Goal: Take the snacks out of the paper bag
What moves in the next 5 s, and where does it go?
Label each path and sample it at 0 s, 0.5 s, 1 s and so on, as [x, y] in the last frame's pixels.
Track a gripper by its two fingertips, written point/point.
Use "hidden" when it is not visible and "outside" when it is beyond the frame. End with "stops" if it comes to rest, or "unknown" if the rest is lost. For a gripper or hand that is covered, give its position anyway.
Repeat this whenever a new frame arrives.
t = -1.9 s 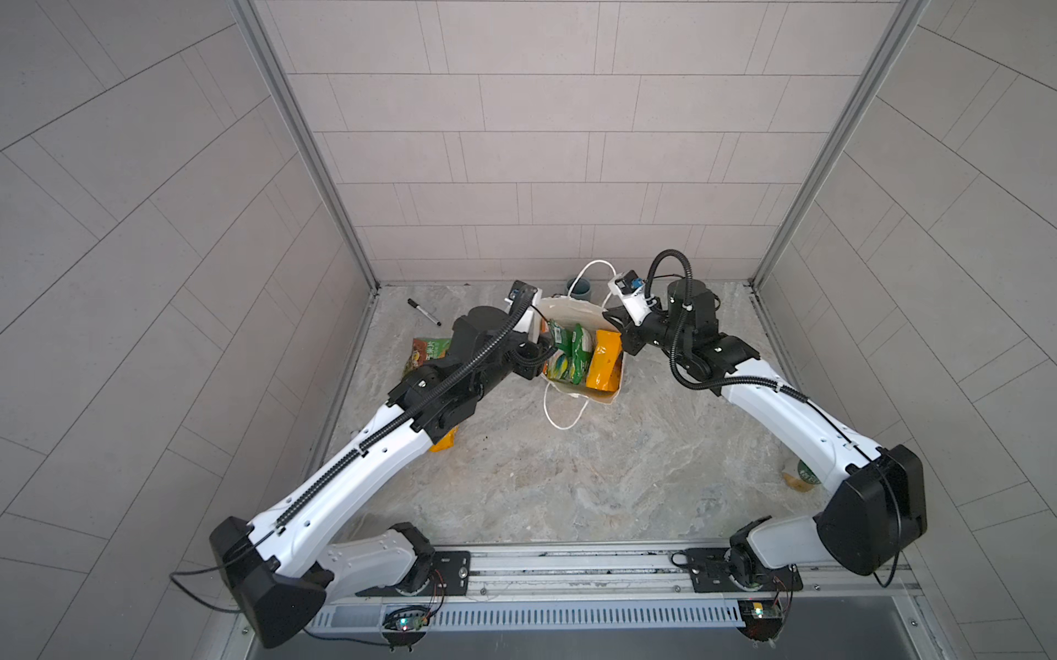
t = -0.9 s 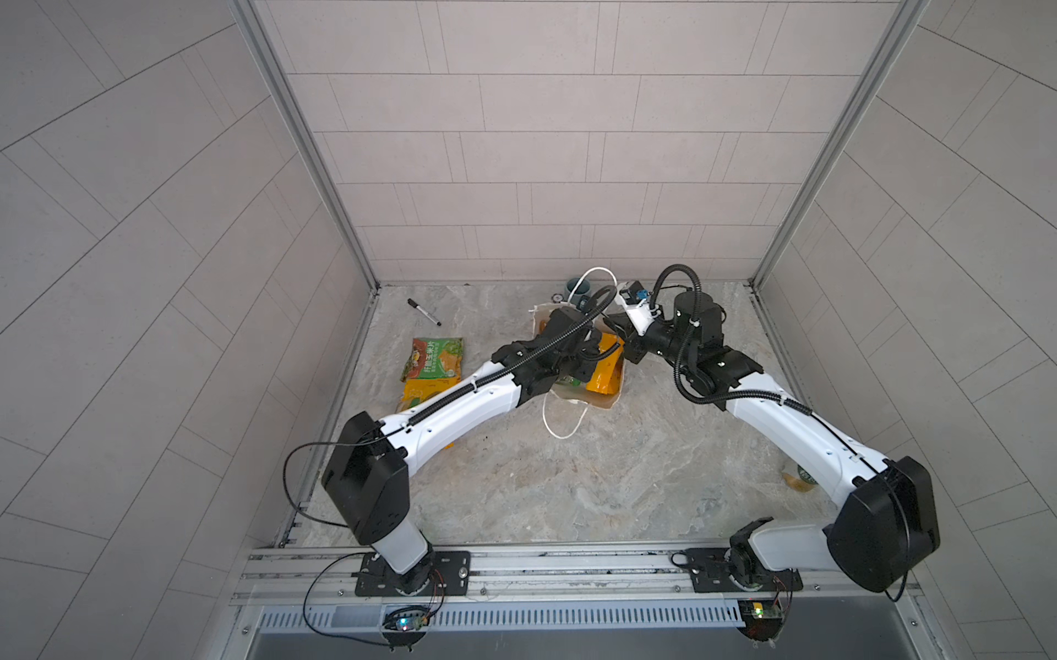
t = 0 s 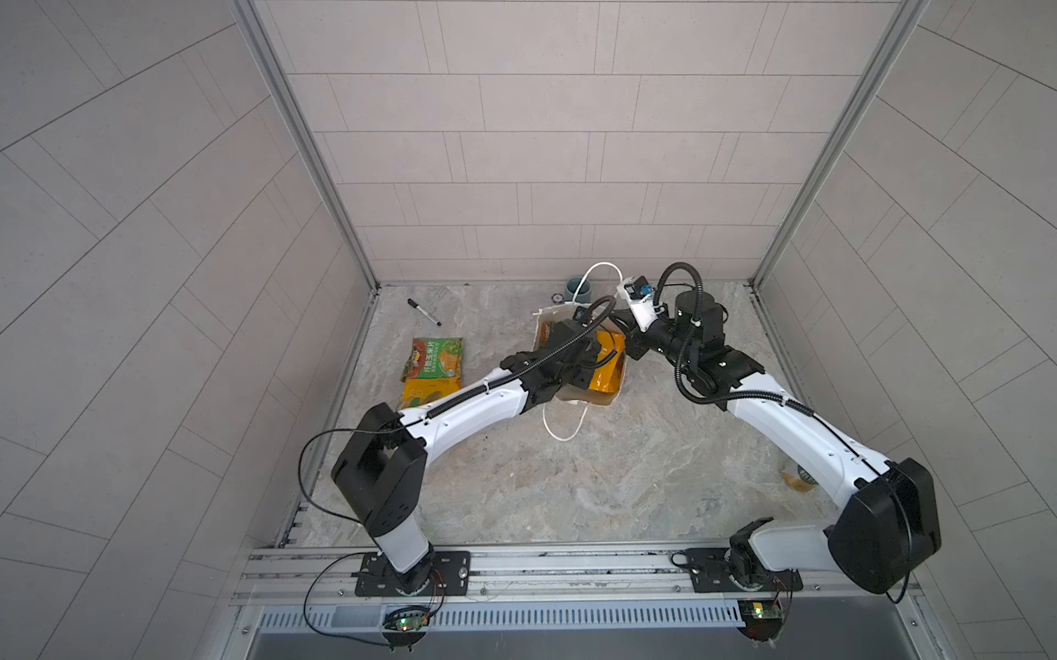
white paper bag: [581, 353] [583, 353] [583, 353] [583, 353] [583, 351] [585, 348] [586, 345] [595, 343] stops
green Fox's candy packet: hidden hidden hidden hidden [576, 355] [573, 342] [570, 328] hidden hidden [502, 346] hidden
green Fox's candy packet: hidden [558, 348] [558, 348] [560, 350] [565, 358] [567, 359] [568, 360] [578, 350] [585, 345] stops
orange candy packet: [548, 342] [548, 342] [548, 342] [548, 342] hidden hidden hidden hidden [568, 338] stops
left gripper: [568, 346]/[595, 360] [570, 346]/[593, 358] [575, 348]/[588, 355] [578, 348]/[584, 351] [575, 341]/[581, 344] [566, 338]/[573, 342] [558, 335]/[565, 340] [522, 330]/[529, 334] [504, 331]/[511, 334] [513, 340]/[519, 344] [516, 342]/[522, 346]
right gripper: [608, 313]/[613, 318] [609, 312]/[614, 317] [609, 312]/[614, 317] [609, 312]/[614, 317] [610, 311]/[615, 316] [615, 308]/[620, 313] [619, 305]/[624, 310] [633, 301]/[637, 306] stops

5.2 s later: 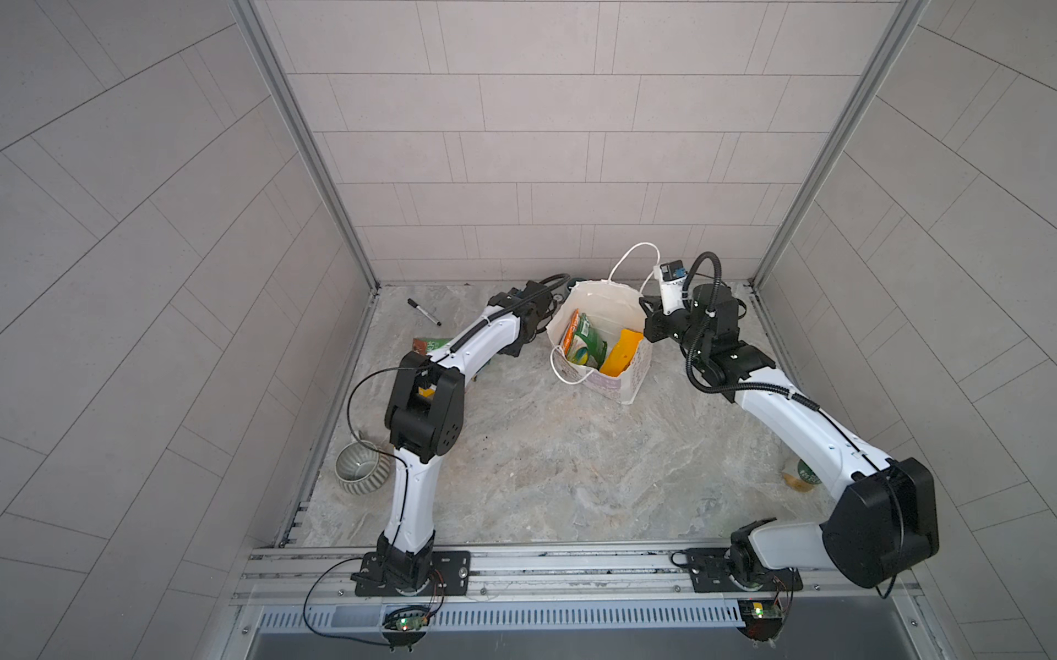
left gripper: [517, 343]/[524, 346] [515, 343]/[522, 346] [510, 345]/[520, 348] [489, 332]/[514, 337] [443, 304]/[472, 307] [388, 335]/[416, 328] [401, 351]/[426, 345] [403, 336]/[429, 329] [405, 320]/[431, 313] [488, 312]/[514, 308] [518, 307]/[552, 314]
right gripper: [639, 297]/[642, 302] [639, 297]/[642, 302] [639, 297]/[642, 302] [639, 296]/[643, 300] [637, 292]/[647, 292] [633, 292]/[654, 287] [634, 287]/[657, 282] [637, 276]/[662, 271] [641, 264]/[667, 259] [641, 266]/[665, 260] [631, 281]/[651, 277]

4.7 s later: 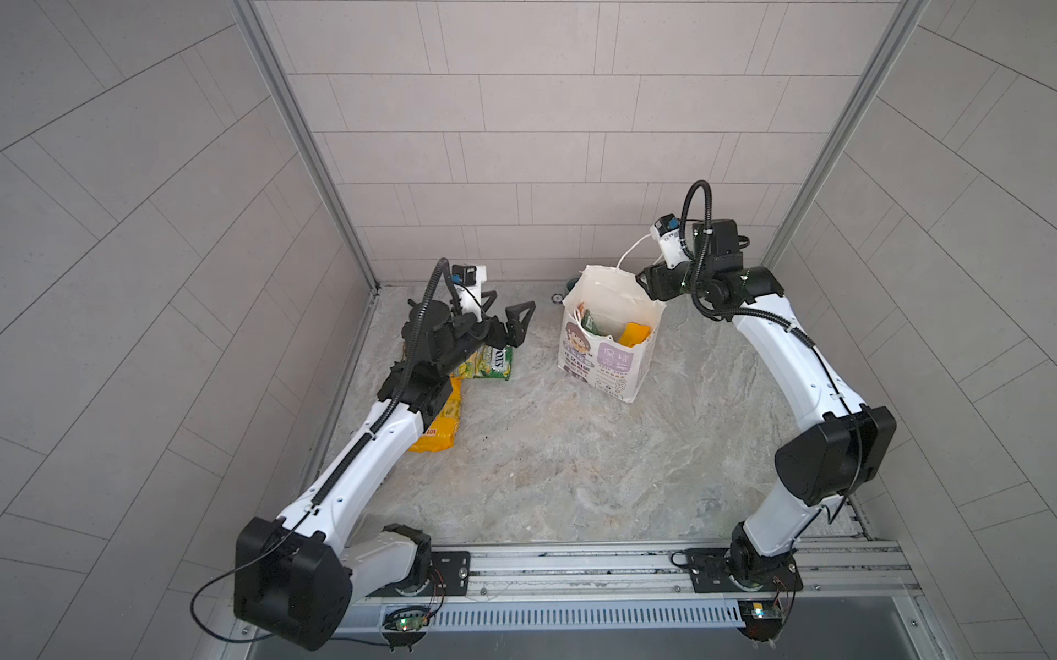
white paper bag: [609, 332] [609, 332] [609, 332] [613, 325] [631, 312] [626, 358] [626, 363] [626, 368] stops
green Fox's candy packet: [595, 330] [595, 330] [595, 330] [596, 325] [611, 313] [606, 342] [605, 343] [603, 344] [603, 345] [603, 345] hidden
yellow snack pouch: [629, 342] [629, 342] [629, 342] [633, 335] [649, 325] [642, 360] [642, 364] [642, 368] stops
left gripper: [504, 309]/[535, 304] [527, 306]/[563, 321] [530, 302]/[566, 322] [520, 302]/[558, 318] [514, 309]/[550, 325] [537, 348]/[568, 370] [567, 348]/[594, 372] [598, 348]/[619, 375] stops
right gripper: [636, 277]/[657, 271] [628, 284]/[646, 282] [633, 282]/[637, 284] [637, 272]/[642, 274] [642, 269]/[647, 272] [629, 317]/[634, 320] [631, 321]/[636, 324] [632, 325]/[637, 329] stops

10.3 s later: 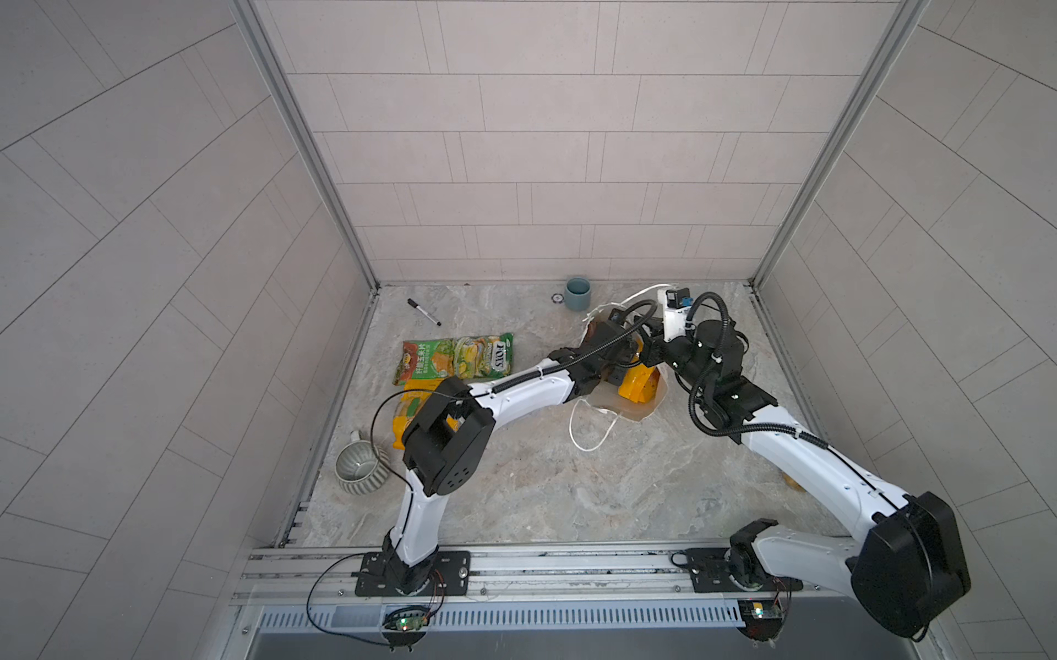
green Fox's candy packet: hidden hidden hidden hidden hidden [613, 348] [610, 340] [595, 333] hidden [501, 386] [496, 403]
left gripper: [609, 353]/[616, 361] [606, 349]/[620, 364] [606, 348]/[622, 365] [609, 351]/[620, 362] [611, 353]/[618, 359] [611, 348]/[617, 355] [606, 343]/[612, 349] [579, 344]/[586, 348] [521, 363]/[527, 366] [513, 384]/[519, 387] [513, 395]/[519, 398]

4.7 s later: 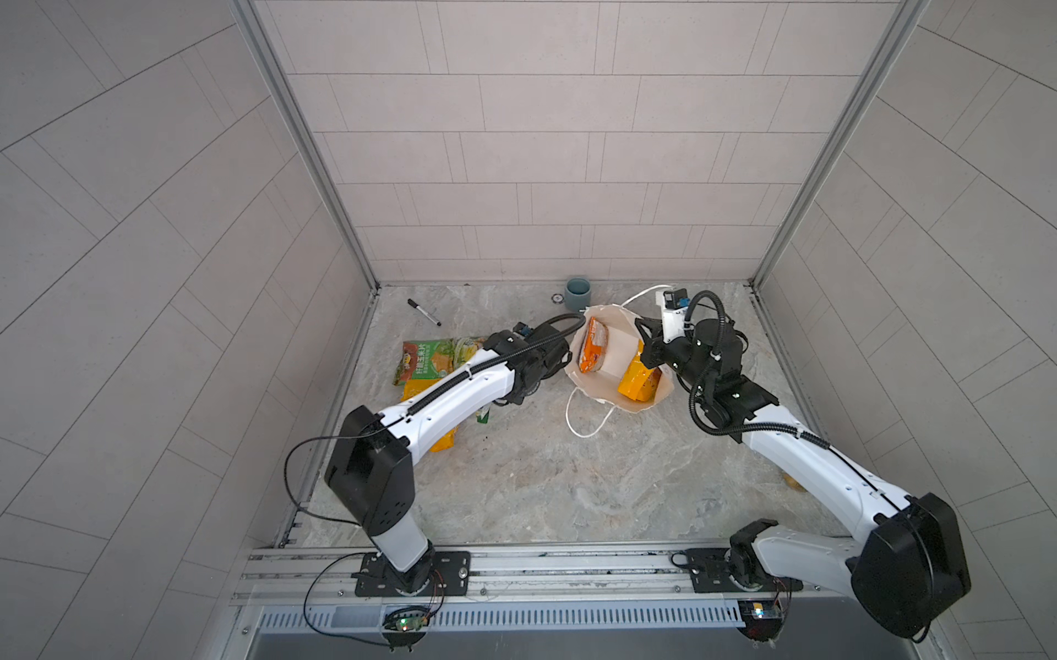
left gripper: [514, 391]/[520, 394] [512, 398]/[519, 401] [511, 396]/[525, 402] [509, 397]/[531, 403] [507, 398]/[535, 404] [505, 399]/[533, 405] [502, 396]/[530, 402] [507, 390]/[535, 394] [506, 394]/[534, 398] [497, 400]/[525, 405] [489, 388]/[518, 390]

